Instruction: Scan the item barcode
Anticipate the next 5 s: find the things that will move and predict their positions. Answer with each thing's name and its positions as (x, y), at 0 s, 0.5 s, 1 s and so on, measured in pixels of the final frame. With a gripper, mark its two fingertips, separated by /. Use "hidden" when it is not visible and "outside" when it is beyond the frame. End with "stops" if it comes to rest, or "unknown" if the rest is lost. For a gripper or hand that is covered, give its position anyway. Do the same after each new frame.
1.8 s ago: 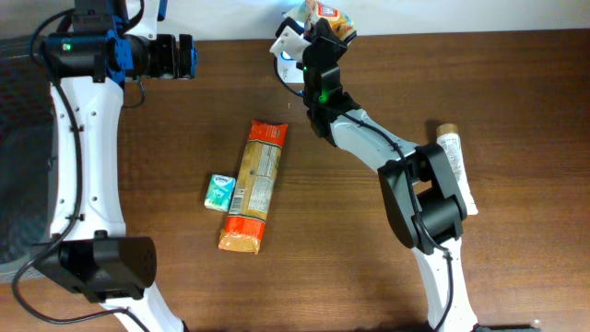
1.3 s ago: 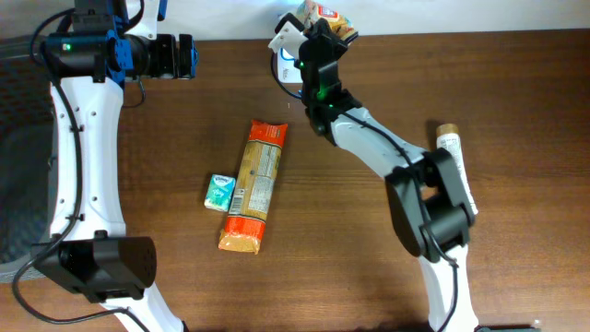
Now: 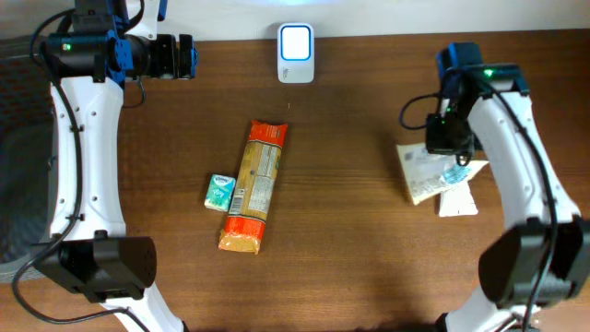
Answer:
orange spaghetti packet: (254, 186) (254, 186) (254, 186) (251, 186) (263, 189) (296, 196) (315, 194) (319, 193) (318, 192) (340, 149) (384, 74)
robot's right gripper: (449, 151)/(449, 151) (479, 162)/(523, 172) (344, 117)/(372, 119) (260, 174)/(283, 178) (248, 188)/(257, 190) (305, 194)/(306, 194) (303, 193)/(324, 183) (303, 190)/(331, 179) (309, 197)/(322, 192) (305, 177)/(306, 177) (386, 70)/(386, 71)

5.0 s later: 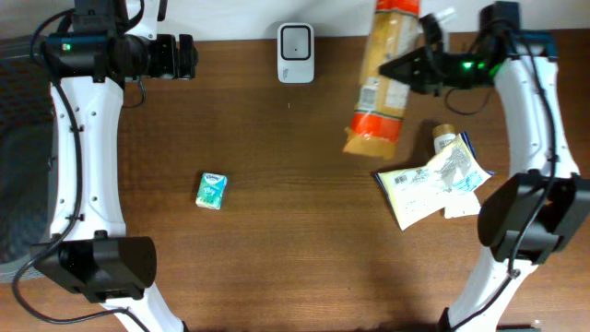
pale yellow snack bag: (435, 183) (435, 183) (435, 183) (435, 183) (435, 183) (435, 183) (435, 183) (437, 181) (464, 186) (481, 190) (482, 191)
white tube with gold cap: (455, 172) (455, 172) (455, 172) (455, 172) (455, 172) (455, 172) (455, 172) (457, 171) hidden hidden (488, 159)
orange spaghetti packet: (384, 74) (349, 54) (313, 35) (289, 23) (284, 22) (287, 30) (338, 98) (381, 164) (402, 184) (404, 182) (396, 182)
robot's right gripper: (386, 70)/(386, 71) (401, 59)/(401, 60) (305, 26)/(308, 24) (287, 13)/(289, 11) (287, 22)/(288, 20) (289, 27)/(290, 25) (361, 66)/(364, 65) (365, 179)/(367, 178) (420, 181)/(439, 181) (293, 142)/(329, 138) (216, 180)/(231, 178)

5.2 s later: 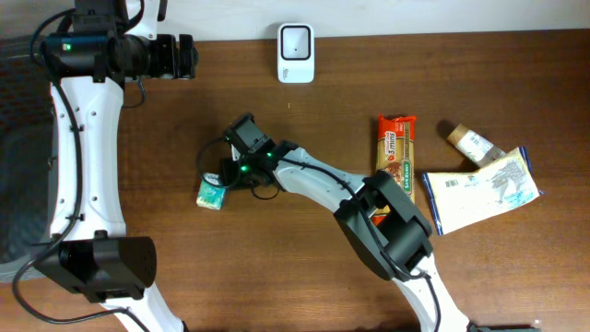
small teal tissue pack: (211, 191) (297, 189) hidden hidden (338, 210) (332, 202) (327, 192) (322, 187) (320, 188) (314, 191) (326, 147)
robot's right gripper: (219, 181)/(227, 180) (270, 181)/(270, 181) (350, 172)/(350, 172) (317, 215)/(333, 189) (340, 202)/(340, 201) (347, 213)/(347, 213) (339, 166)/(340, 166) (317, 180)/(332, 181) (322, 184)/(336, 184) (319, 189)/(319, 189) (323, 139)/(324, 139)

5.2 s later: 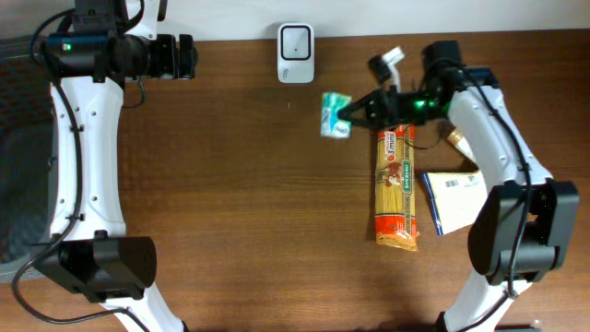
small teal tissue pack: (336, 115) (372, 58) (322, 60) hidden hidden hidden hidden hidden (415, 163) (418, 180) (421, 194)
robot's right gripper: (340, 115)/(340, 115) (378, 59)/(378, 59) (324, 69)/(325, 69) (305, 26)/(305, 25) (304, 29)/(304, 29) (296, 37)/(297, 36) (302, 42)/(302, 42) (352, 106)/(353, 105) (422, 171)/(427, 170) (407, 139)/(454, 132) (483, 182)/(556, 176)

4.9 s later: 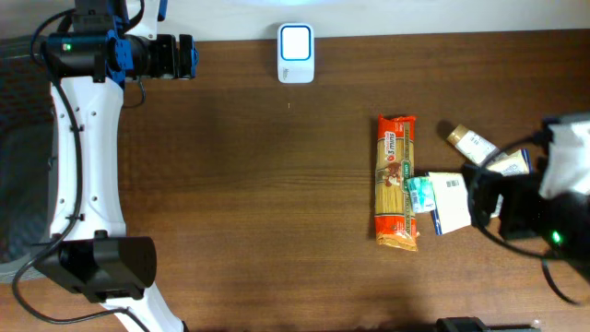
robot's left gripper: (148, 55)/(196, 55) (148, 55)/(196, 55) (148, 55)/(196, 55) (148, 55)/(196, 55) (148, 55)/(196, 55) (139, 75)/(196, 82) (132, 164)/(188, 164) (147, 209)/(199, 210) stops
robot's right gripper: (468, 169)/(536, 162) (464, 175)/(530, 171) (421, 190)/(474, 183) (411, 202)/(459, 197) stops

